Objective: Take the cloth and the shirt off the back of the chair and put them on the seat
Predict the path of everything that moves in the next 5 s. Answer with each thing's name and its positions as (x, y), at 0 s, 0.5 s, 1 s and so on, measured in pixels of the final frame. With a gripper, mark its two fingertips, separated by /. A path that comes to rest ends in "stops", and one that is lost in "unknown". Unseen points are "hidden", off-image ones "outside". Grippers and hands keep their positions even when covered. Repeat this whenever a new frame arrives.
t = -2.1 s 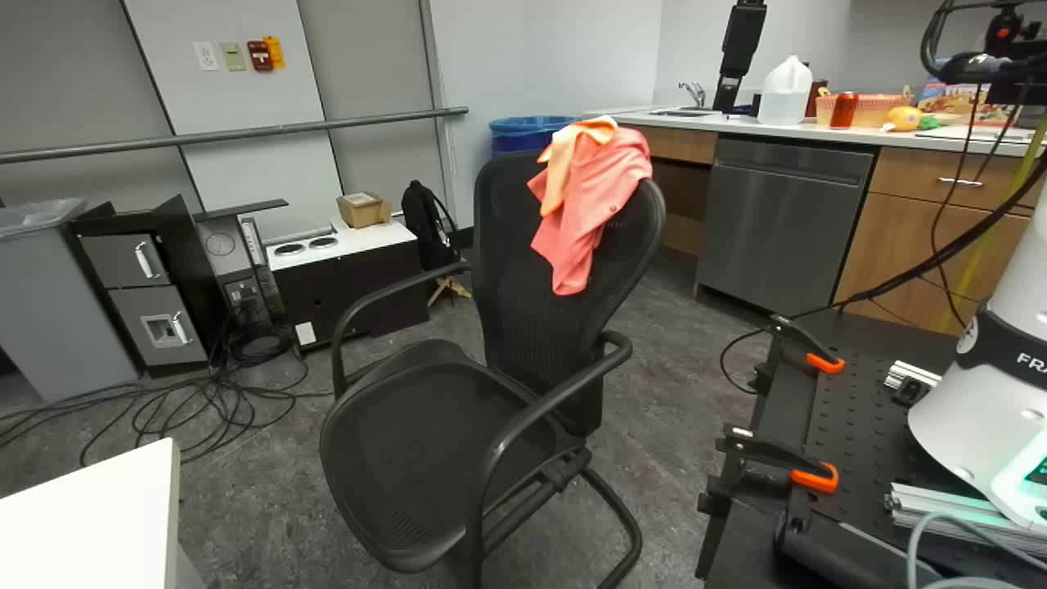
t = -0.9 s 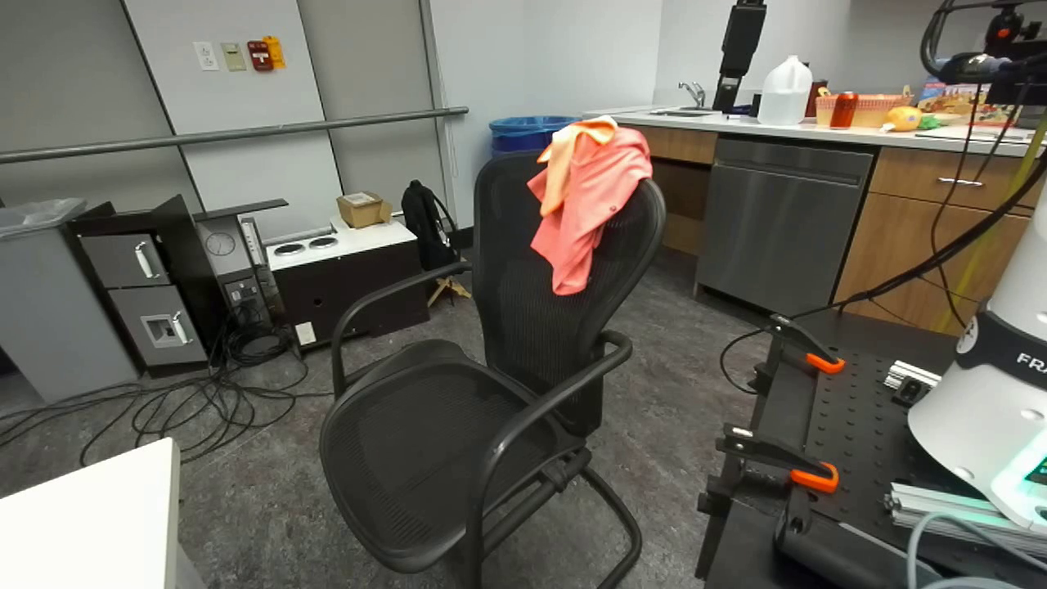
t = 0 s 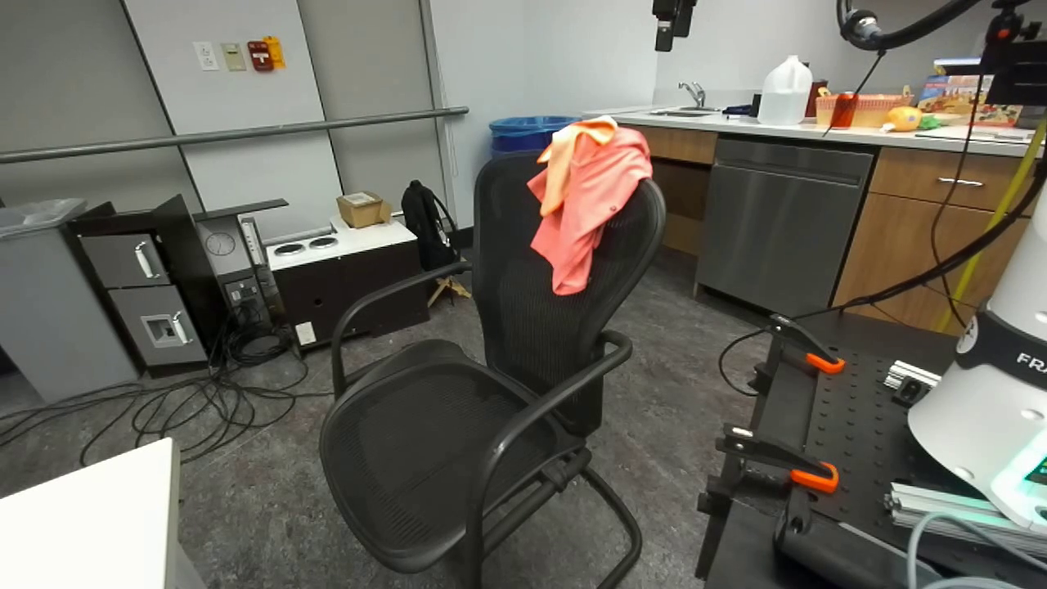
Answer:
light orange cloth: (568, 155) (568, 155) (568, 155) (568, 155) (568, 155) (567, 157) (565, 151) (542, 122) (493, 110) (462, 130) (459, 160)
gripper: (681, 35)/(665, 49) (680, 41)/(661, 55) (666, 69)/(639, 83) (631, 89)/(598, 99) (607, 113)/(571, 122) (593, 128)/(572, 134) (588, 133)/(587, 133) (553, 83)/(551, 83) (494, 57)/(492, 57) (466, 86)/(464, 86) (462, 115)/(460, 115)

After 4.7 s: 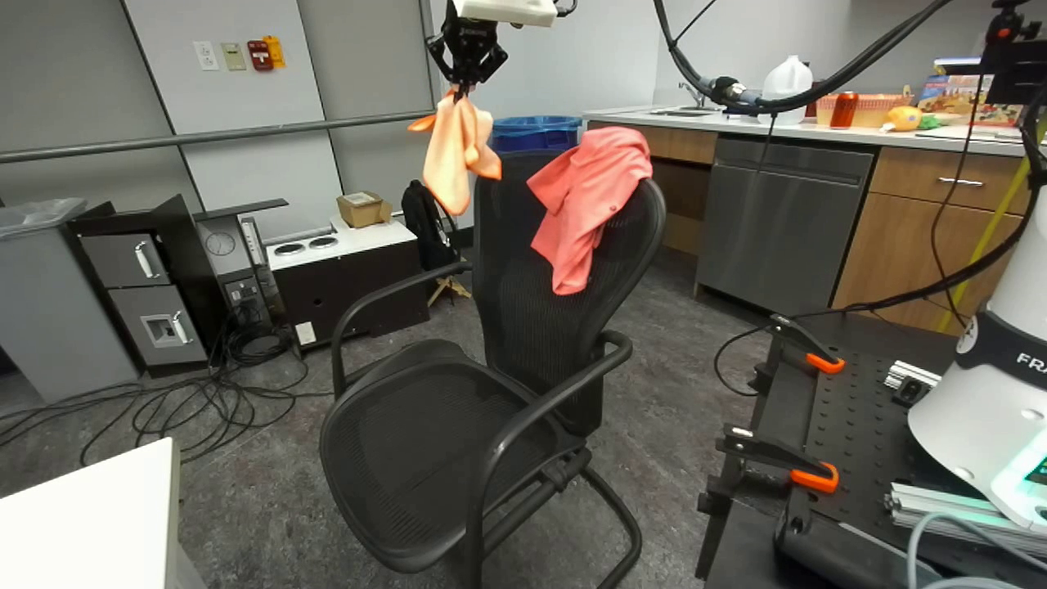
light orange cloth: (456, 149) (461, 169) (466, 273) (472, 384) (474, 435) stops
coral pink shirt: (586, 198) (586, 198) (586, 198) (586, 198) (586, 198) (586, 198) (586, 198) (586, 198) (586, 200) (583, 189) (509, 175)
gripper: (461, 104)/(460, 104) (467, 122)/(464, 122) (491, 123)/(459, 122) (532, 104)/(483, 106) (577, 97)/(530, 104) (615, 114)/(570, 126) (630, 129)/(586, 143) (616, 143)/(578, 154) (597, 147)/(583, 151) (565, 133)/(563, 134) (505, 85)/(504, 85)

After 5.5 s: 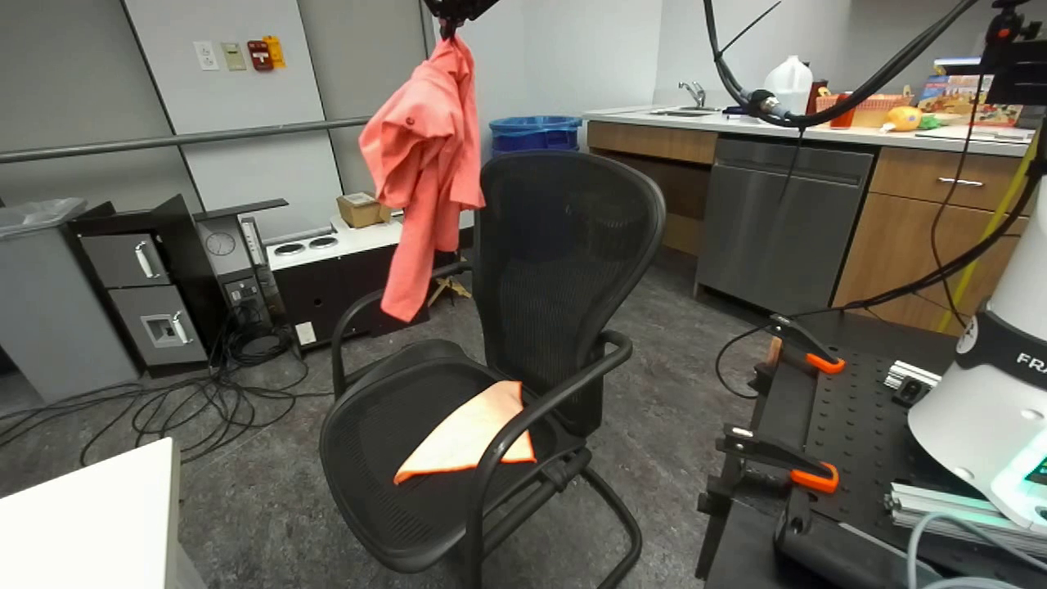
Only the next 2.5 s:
coral pink shirt: (425, 160) (446, 285) (466, 409) stops
gripper: (447, 36)/(445, 36) (467, 90)/(442, 89) (505, 116)/(455, 110) (542, 87)/(491, 79) (558, 58)/(506, 48) (566, 49)/(514, 39)

